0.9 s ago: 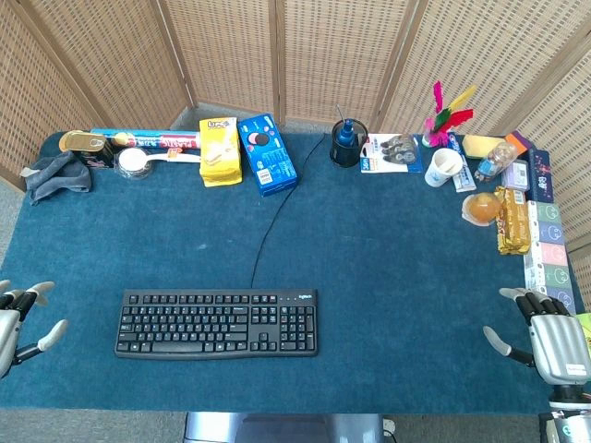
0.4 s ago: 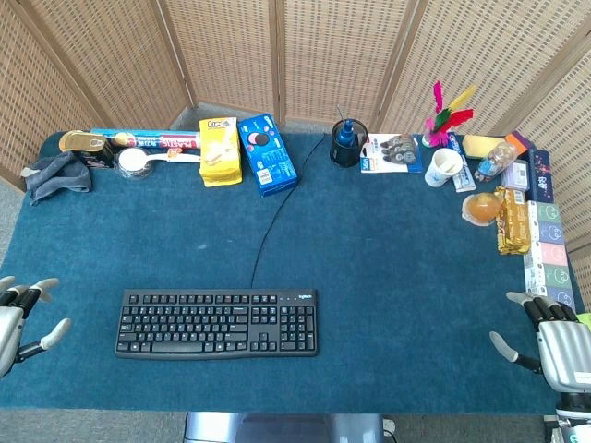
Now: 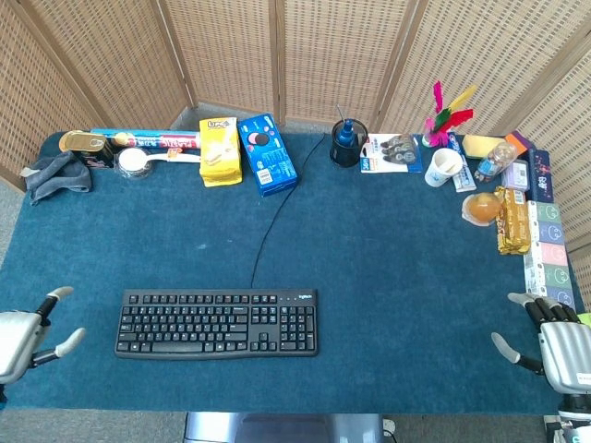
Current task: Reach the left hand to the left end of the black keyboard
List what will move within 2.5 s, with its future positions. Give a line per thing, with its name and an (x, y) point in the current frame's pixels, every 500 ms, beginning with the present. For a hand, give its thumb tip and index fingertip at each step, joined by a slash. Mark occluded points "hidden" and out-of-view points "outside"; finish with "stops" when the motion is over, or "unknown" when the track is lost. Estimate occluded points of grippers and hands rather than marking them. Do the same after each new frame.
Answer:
left robot hand: (83, 330)/(71, 289) (122, 344)/(112, 305) (154, 347)/(150, 316) (154, 345)/(148, 317) (152, 341)/(146, 315) (150, 337)/(144, 309)
right robot hand: (493, 335)/(510, 295) (501, 336)/(516, 298) stops

